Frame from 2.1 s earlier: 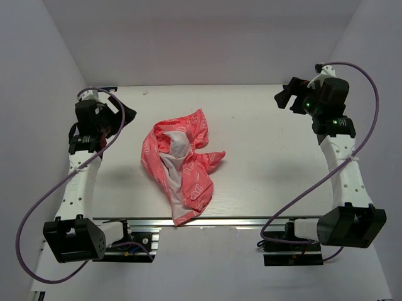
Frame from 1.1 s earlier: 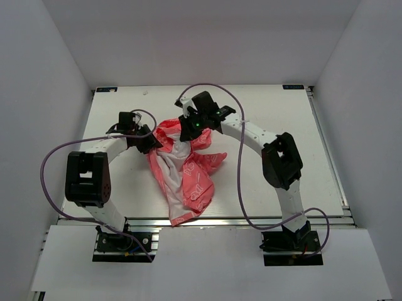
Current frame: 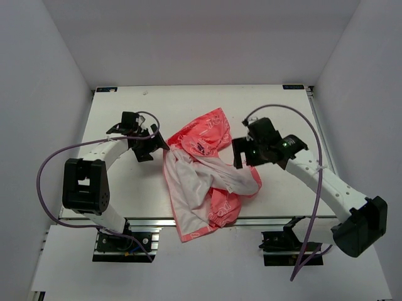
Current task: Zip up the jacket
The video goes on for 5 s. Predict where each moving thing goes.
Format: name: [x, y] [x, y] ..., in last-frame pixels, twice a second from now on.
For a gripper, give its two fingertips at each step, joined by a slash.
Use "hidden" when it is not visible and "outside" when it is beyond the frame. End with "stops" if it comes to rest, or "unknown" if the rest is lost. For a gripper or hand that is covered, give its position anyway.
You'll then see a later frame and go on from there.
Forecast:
pink hooded jacket: [205, 176] [205, 179] [205, 179] [210, 130] [218, 103] [217, 127] [213, 142] [212, 142] [212, 142] [213, 141] [216, 138]
robot's left gripper: [153, 158]/[168, 148] [164, 146]/[175, 140] [176, 141]/[176, 141] [180, 95]/[180, 95] [155, 61]/[155, 61] [179, 61]/[179, 61] [174, 112]/[190, 105] [172, 120]/[190, 113] [181, 151]/[198, 145] [183, 152]/[199, 145] [189, 139]/[205, 132]
robot's right gripper: [235, 165]/[254, 161] [198, 145]/[213, 139] [194, 149]/[194, 149] [242, 88]/[242, 88] [271, 69]/[271, 69] [242, 68]/[242, 68] [230, 113]/[248, 113] [278, 137]/[294, 146] [270, 142]/[283, 152] [270, 147]/[271, 147] [282, 120]/[282, 120]

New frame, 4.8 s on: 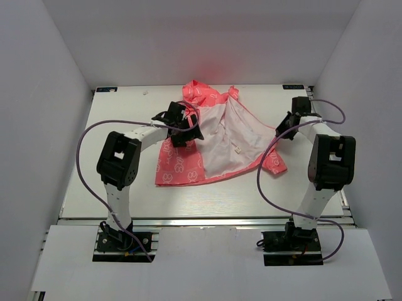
robot's left gripper: [187, 145]/[203, 138] [184, 139]/[201, 132] [168, 157]/[185, 149] [173, 156]/[190, 148] [180, 155]/[196, 148] [183, 149]/[199, 143] [179, 155]/[196, 148] [180, 156]/[196, 150] [179, 157]/[196, 151] [180, 158]/[197, 153] [182, 157]/[199, 153]
robot's right gripper: [277, 136]/[277, 136] [246, 121]/[246, 121] [223, 184]/[238, 172] [218, 175]/[232, 169] [230, 170]/[240, 168] [237, 160]/[237, 160] [228, 174]/[228, 174] [226, 190]/[227, 189] [224, 188]/[233, 182] [227, 191]/[236, 186] [231, 185]/[231, 185]

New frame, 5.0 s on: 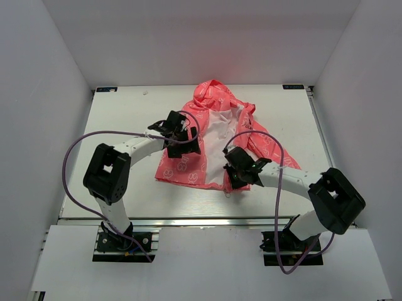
robot's left gripper: [182, 157]/[200, 153] [209, 154]/[222, 153] [223, 162]/[230, 161] [233, 158]/[233, 158] [233, 159]/[233, 159] [237, 154]/[237, 154] [237, 154]/[237, 154] [222, 160]/[234, 156] [188, 175]/[204, 176] [190, 181]/[204, 184] [191, 179]/[203, 182]
robot's right gripper: [231, 185]/[231, 185] [232, 177]/[232, 177] [231, 174]/[231, 174] [229, 170]/[234, 169] [226, 172]/[239, 170] [230, 171]/[235, 171] [232, 169]/[233, 169] [234, 169]/[234, 169] [238, 173]/[238, 173] stops

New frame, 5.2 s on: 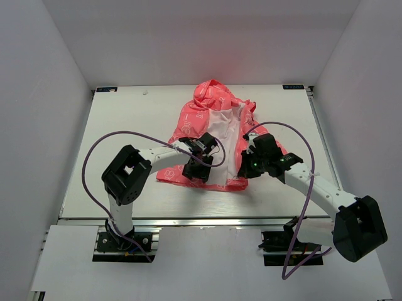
robot's left gripper: [192, 179]/[204, 181] [196, 177]/[203, 179] [196, 178]/[196, 178] [182, 170]/[182, 170] [172, 170]/[173, 170] [174, 179]/[174, 179] [176, 185]/[184, 185] [178, 184]/[182, 184] [172, 180]/[174, 180] [161, 169]/[162, 169] [177, 163]/[178, 163]
robot's right gripper: [239, 174]/[239, 174] [240, 173]/[240, 173] [244, 173]/[244, 173] [257, 175]/[257, 175] [262, 175]/[262, 175] [262, 176]/[262, 176] [260, 176]/[260, 176] [260, 177]/[260, 177] [264, 177]/[264, 177] [271, 176]/[271, 176] [251, 165]/[251, 165]

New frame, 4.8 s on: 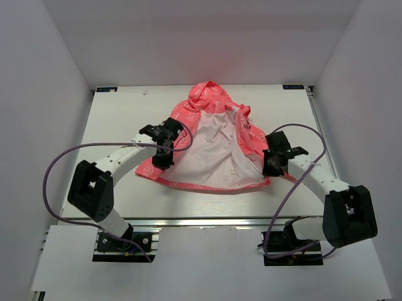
pink hooded jacket: [212, 144] [217, 140] [221, 137] stops
robot's left gripper: [163, 168]/[164, 168] [202, 143]/[202, 143] [217, 125]/[217, 125] [218, 124]/[218, 124] [218, 127]/[219, 127] stops
robot's right gripper: [265, 175]/[265, 175] [235, 152]/[235, 152] [225, 132]/[225, 132] [224, 131]/[224, 131] [224, 133]/[224, 133] [224, 132]/[224, 132] [223, 134]/[223, 134] [223, 134]/[223, 134] [223, 133]/[223, 133] [225, 127]/[225, 127] [225, 128]/[225, 128]

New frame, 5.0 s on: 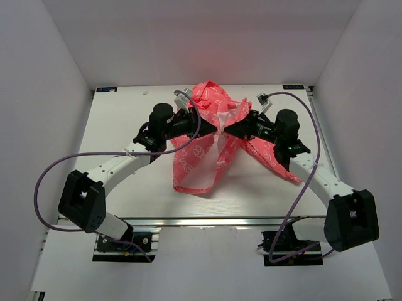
robot's left gripper: [216, 128]/[217, 128] [217, 126]/[217, 125] [217, 127]/[217, 126] [217, 127]/[217, 127] [217, 129]/[217, 129] [216, 137]/[216, 137] [215, 137]/[220, 138] [216, 139]/[218, 139] [215, 138]/[216, 138] [216, 137]/[216, 137] [213, 141]/[213, 141]
robot's right gripper: [225, 128]/[225, 128] [224, 132]/[224, 132] [223, 132]/[223, 132] [223, 130]/[223, 130] [223, 128]/[223, 128] [221, 125]/[221, 125] [222, 132]/[222, 132] [220, 135]/[220, 135] [219, 135]/[219, 135] [219, 135]/[219, 135] [216, 130]/[216, 130]

